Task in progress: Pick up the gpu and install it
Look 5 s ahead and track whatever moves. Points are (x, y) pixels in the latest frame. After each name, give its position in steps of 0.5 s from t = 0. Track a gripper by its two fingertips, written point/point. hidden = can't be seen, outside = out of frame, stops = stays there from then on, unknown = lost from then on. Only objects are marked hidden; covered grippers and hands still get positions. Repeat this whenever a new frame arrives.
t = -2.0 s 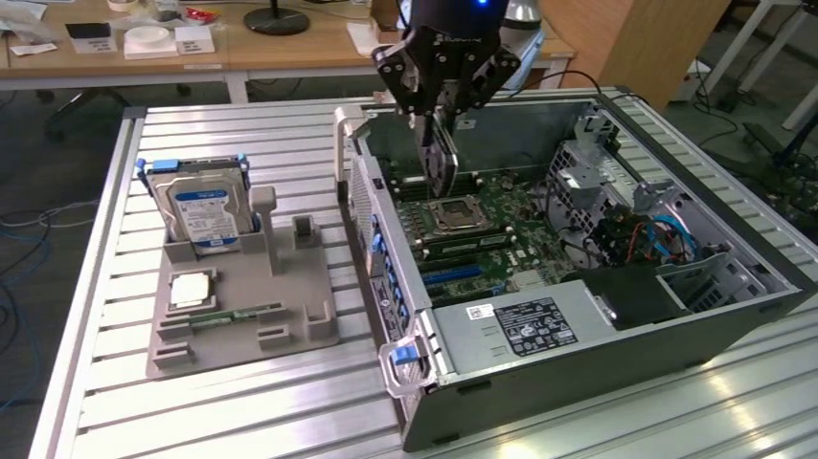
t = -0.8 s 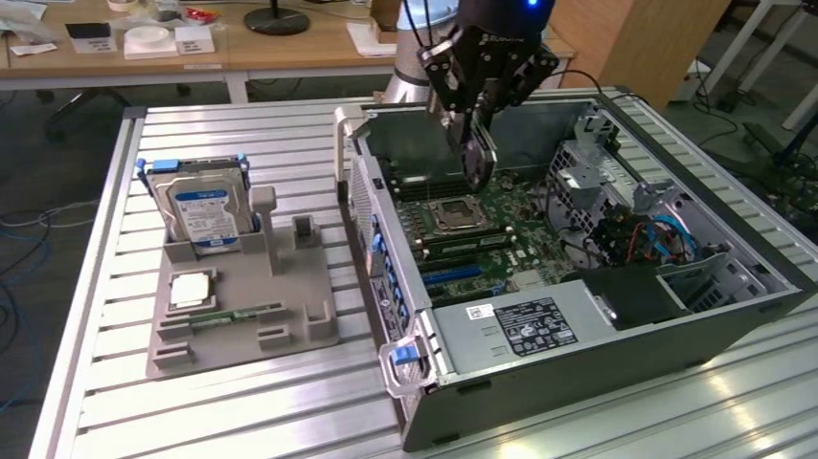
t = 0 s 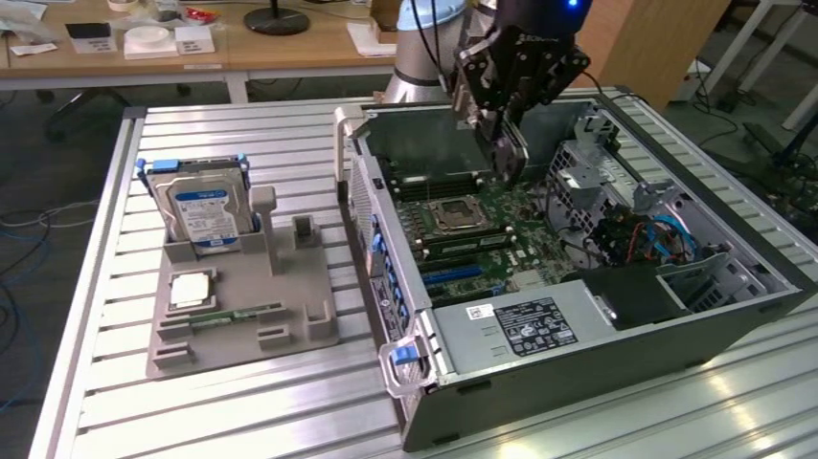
graphics card: (500, 135) (516, 132) (533, 130) (549, 128) (562, 125) (570, 124) (576, 123) (583, 122) (588, 121) (594, 120) (598, 120)
gripper: (504, 133)/(490, 134) (523, 131)/(509, 132) (540, 129)/(527, 131) (558, 128)/(545, 129) (572, 126)/(559, 127) (583, 125)/(571, 126) (592, 125)/(580, 125) (600, 124)/(588, 125) (601, 123)/(589, 124) (607, 123)/(595, 124) (611, 123)/(599, 124)

